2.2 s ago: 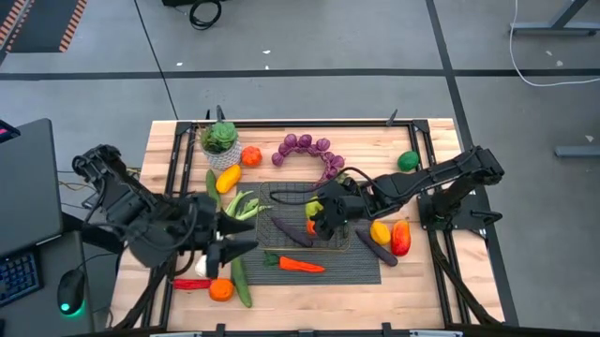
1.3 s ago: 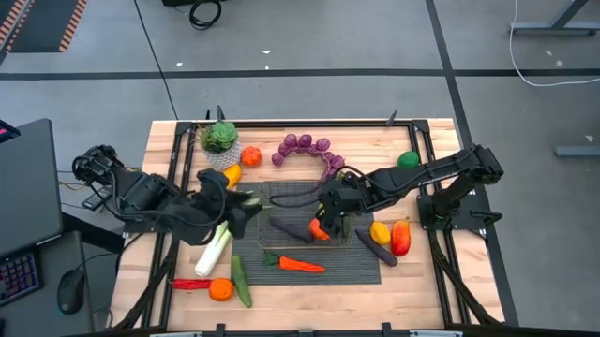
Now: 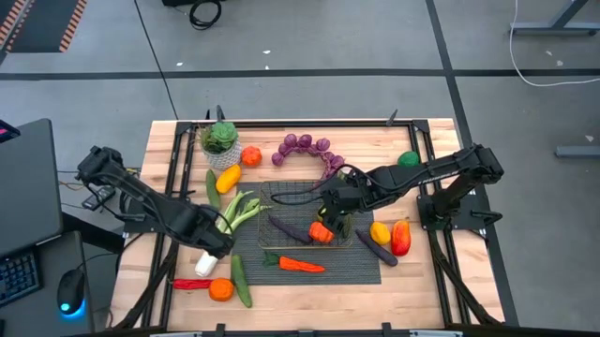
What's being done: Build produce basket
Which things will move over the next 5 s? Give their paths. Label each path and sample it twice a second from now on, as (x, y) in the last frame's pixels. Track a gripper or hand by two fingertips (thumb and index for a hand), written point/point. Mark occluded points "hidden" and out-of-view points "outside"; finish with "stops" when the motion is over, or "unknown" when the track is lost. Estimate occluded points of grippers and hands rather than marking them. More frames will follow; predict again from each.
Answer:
green and white celery stalk: (227, 231) (227, 231) (227, 231) (227, 231) (227, 230) (227, 228) (224, 218) (252, 193) (272, 192) (298, 196) (311, 204)
left robot hand: (217, 255)/(232, 245) (217, 253)/(232, 247) (213, 248)/(231, 248) (209, 245)/(227, 249) (208, 244)/(226, 249) (208, 243)/(226, 248) (206, 237)/(225, 240) (227, 234)/(244, 218) (232, 243)/(256, 218) (256, 243)/(277, 219) (275, 242)/(293, 221)
right robot hand: (336, 231)/(321, 214) (337, 232)/(322, 216) (340, 235)/(325, 219) (341, 239)/(326, 221) (342, 242)/(327, 222) (343, 243)/(329, 223) (352, 237)/(333, 221) (369, 221)/(350, 204) (379, 220)/(358, 203) (383, 226)/(361, 209) (385, 229)/(362, 213)
robot's left gripper: (199, 240)/(215, 245) (204, 245)/(219, 251) (204, 247)/(219, 252) (208, 245)/(223, 250) (211, 243)/(221, 247) (217, 245)/(222, 246) (209, 234)/(214, 236) (241, 208)/(244, 211) (250, 216)/(252, 221) (291, 208)/(292, 214) (289, 204)/(294, 219)
robot's right gripper: (324, 215)/(337, 193) (325, 219)/(339, 198) (326, 222)/(341, 202) (329, 229)/(344, 209) (330, 231)/(344, 212) (332, 233)/(346, 215) (332, 225)/(344, 209) (351, 202)/(365, 188) (360, 205)/(373, 192) (362, 211)/(375, 197) (363, 214)/(376, 199)

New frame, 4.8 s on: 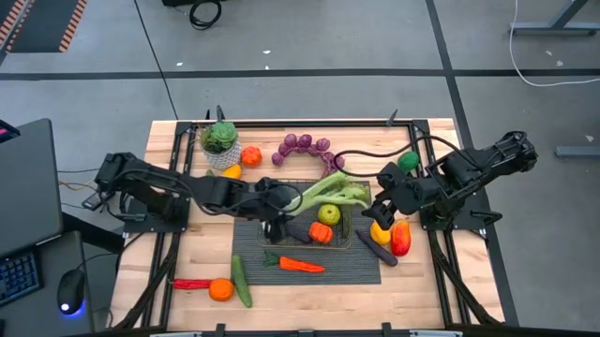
green and white celery stalk: (314, 198) (307, 213) stops
left robot hand: (274, 241)/(291, 219) (277, 243)/(295, 223) (281, 246)/(302, 231) (262, 255)/(278, 239) (236, 284)/(265, 257) (232, 295)/(262, 286) (222, 277)/(260, 286) (222, 275)/(256, 281) (223, 276)/(252, 281) (227, 279)/(249, 283) (232, 274)/(253, 273)
right robot hand: (385, 229)/(362, 213) (385, 229)/(362, 213) (386, 231)/(362, 214) (386, 230)/(362, 213) (377, 240)/(356, 222) (377, 246)/(355, 225) (383, 253)/(359, 232) stops
robot's left gripper: (290, 206)/(294, 217) (292, 205)/(298, 221) (291, 210)/(298, 225) (263, 226)/(273, 237) (239, 258)/(253, 259) (233, 276)/(248, 276) (231, 271)/(246, 272) (232, 277)/(247, 279) (228, 278)/(242, 279) (233, 285)/(245, 287) (236, 282)/(244, 283)
robot's right gripper: (363, 213)/(376, 199) (363, 214)/(376, 199) (364, 216)/(376, 200) (363, 214)/(376, 199) (357, 222)/(368, 203) (357, 225)/(365, 203) (362, 233)/(368, 210) stops

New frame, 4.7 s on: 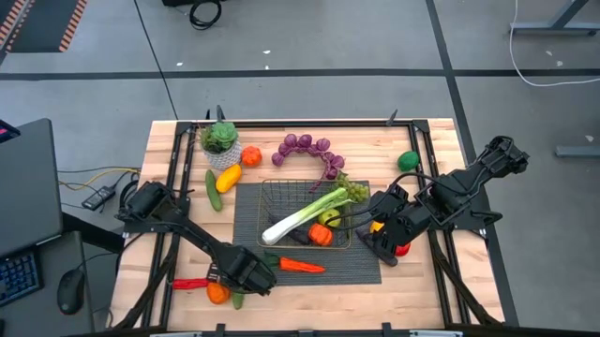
green cucumber: (238, 282) (245, 262) (260, 234) (273, 205) (290, 203) (295, 204) stops
left robot hand: (228, 280)/(248, 284) (234, 269)/(255, 266) (249, 250)/(267, 239) (259, 230)/(275, 211) (260, 220)/(277, 201) (235, 222)/(266, 204) (205, 227)/(252, 208) (198, 232)/(249, 212) (207, 231)/(255, 207) (212, 233)/(258, 209) (224, 237)/(265, 214)
right robot hand: (389, 257)/(362, 236) (385, 254)/(360, 233) (379, 249)/(358, 229) (373, 248)/(353, 235) (361, 247)/(341, 234) (355, 254)/(337, 238) (349, 263)/(334, 245) (371, 256)/(352, 239) (383, 250)/(360, 242) (383, 245)/(361, 246) (382, 244)/(362, 249)
robot's left gripper: (234, 286)/(242, 288) (237, 275)/(246, 276) (261, 237)/(267, 240) (275, 201)/(279, 208) (273, 187)/(280, 201) (271, 194)/(278, 206) (257, 194)/(254, 205) (251, 204)/(248, 214) (256, 196)/(255, 206) (260, 200)/(260, 209) (261, 205)/(263, 212)
robot's right gripper: (364, 237)/(371, 214) (361, 231)/(369, 209) (358, 228)/(370, 209) (355, 237)/(370, 226) (340, 233)/(356, 225) (335, 250)/(350, 236) (328, 256)/(342, 242) (372, 255)/(388, 238) (378, 269)/(393, 252) (376, 266)/(390, 251) (376, 264)/(390, 251)

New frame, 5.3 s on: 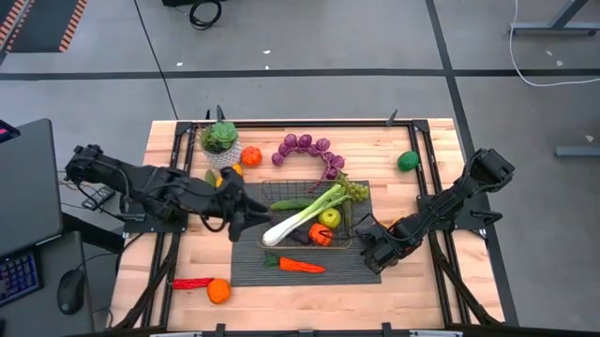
purple eggplant: hidden (381, 251) (368, 219) (334, 214) (319, 222) (318, 229) stops
right robot hand: (382, 244)/(363, 251) (384, 245)/(366, 253) (379, 221)/(367, 234) (346, 218)/(333, 225) (338, 227)/(326, 217) (363, 235)/(352, 214) (382, 245)/(367, 225) (383, 246)/(367, 232) (384, 243)/(369, 232) stops
robot's right gripper: (380, 262)/(390, 253) (384, 265)/(390, 260) (368, 234)/(374, 229) (322, 223)/(327, 218) (328, 227)/(336, 218) (354, 225)/(367, 215) (377, 233)/(391, 220) (374, 248)/(390, 234) (375, 241)/(393, 227) (370, 239)/(386, 228) (375, 239)/(385, 231)

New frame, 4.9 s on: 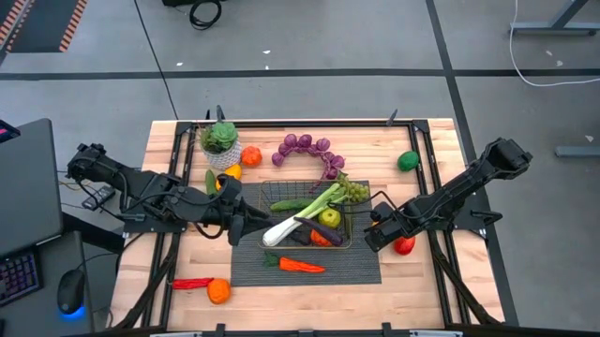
purple eggplant: (320, 229) (320, 229) (320, 229) (320, 230) (308, 241) (300, 240) (300, 240) (300, 240) (300, 240) (297, 237) (296, 236)
yellow lemon: (380, 232) (367, 227) (353, 219) (332, 217) (320, 214) stops
left robot hand: (234, 245)/(273, 223) (234, 245)/(273, 223) (234, 244)/(273, 223) (234, 244)/(273, 223) (234, 244)/(273, 223) (224, 256)/(264, 239) (221, 262)/(261, 245) (215, 270)/(257, 253) (205, 280)/(250, 265) stops
right robot hand: (383, 241)/(370, 229) (372, 239)/(361, 225) (362, 236)/(352, 218) (346, 230)/(331, 210) (343, 231)/(324, 206) (360, 277)/(331, 264) (338, 262)/(313, 269) (322, 252)/(298, 273) (314, 250)/(287, 274) (311, 236)/(285, 260) (314, 235)/(286, 260)
robot's left gripper: (269, 217)/(272, 223) (269, 217)/(272, 223) (269, 217)/(272, 223) (270, 217)/(272, 223) (269, 218)/(272, 224) (265, 232)/(266, 240) (262, 235)/(263, 244) (256, 247)/(256, 256) (251, 257)/(250, 266) stops
robot's right gripper: (375, 239)/(386, 231) (368, 242)/(379, 233) (349, 230)/(358, 219) (326, 215)/(335, 203) (315, 226)/(324, 209) (331, 266)/(335, 242) (320, 287)/(321, 257) (305, 309)/(307, 282) (300, 289)/(305, 266) (293, 275)/(302, 254) (292, 273)/(302, 252)

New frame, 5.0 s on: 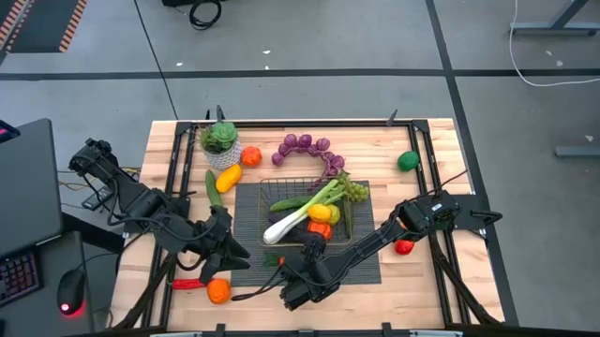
green apple: (330, 214) (330, 214) (330, 214) (330, 214) (330, 214) (330, 215) (328, 218) (327, 221) (326, 225) stops
purple eggplant: (296, 236) (295, 236) (295, 236) (295, 236) (295, 236) (294, 235) (291, 236) (289, 239) (287, 242) stops
yellow lemon: (320, 213) (320, 213) (320, 213) (320, 213) (320, 213) (319, 213) (318, 216) (316, 219) (315, 222) stops
orange carrot: (295, 264) (295, 264) (295, 264) (295, 264) (295, 264) (293, 263) (290, 262) (285, 266) (280, 271) (274, 275) (268, 269)
orange bell pepper: (319, 229) (319, 229) (319, 229) (319, 229) (319, 229) (318, 230) (317, 233) (314, 236) (313, 239) stops
gray mat: (305, 233) (305, 233) (305, 233) (305, 233) (305, 233) (304, 234) (303, 235) (300, 239) (298, 243) stops
left robot hand: (203, 284)/(249, 266) (203, 284)/(249, 266) (203, 284)/(249, 266) (204, 282)/(249, 266) (205, 281)/(249, 266) (205, 279)/(249, 266) (205, 279)/(249, 266) (205, 279)/(249, 266) (205, 280)/(249, 266) (207, 279)/(251, 262) (207, 276)/(256, 253)
right robot hand: (314, 235)/(286, 260) (315, 238)/(287, 260) (334, 266)/(302, 278) (330, 259)/(298, 271) (327, 253)/(295, 263) (323, 250)/(292, 259) (319, 252)/(290, 257) (314, 256)/(286, 259) (309, 261)/(282, 264) (304, 263)/(277, 267) (305, 252)/(277, 262)
robot's left gripper: (250, 258)/(250, 267) (250, 258)/(250, 267) (250, 258)/(250, 267) (250, 258)/(250, 267) (250, 258)/(250, 266) (250, 258)/(250, 266) (250, 259)/(250, 266) (250, 258)/(250, 266) (250, 258)/(250, 266) (250, 258)/(250, 266) (259, 246)/(258, 256)
robot's right gripper: (292, 273)/(302, 252) (291, 279)/(302, 257) (301, 298)/(315, 278) (307, 272)/(325, 259) (297, 274)/(314, 260) (294, 271)/(310, 257) (291, 275)/(307, 261) (289, 277)/(301, 267) (286, 283)/(290, 278) (279, 287)/(282, 282) (274, 282)/(278, 276)

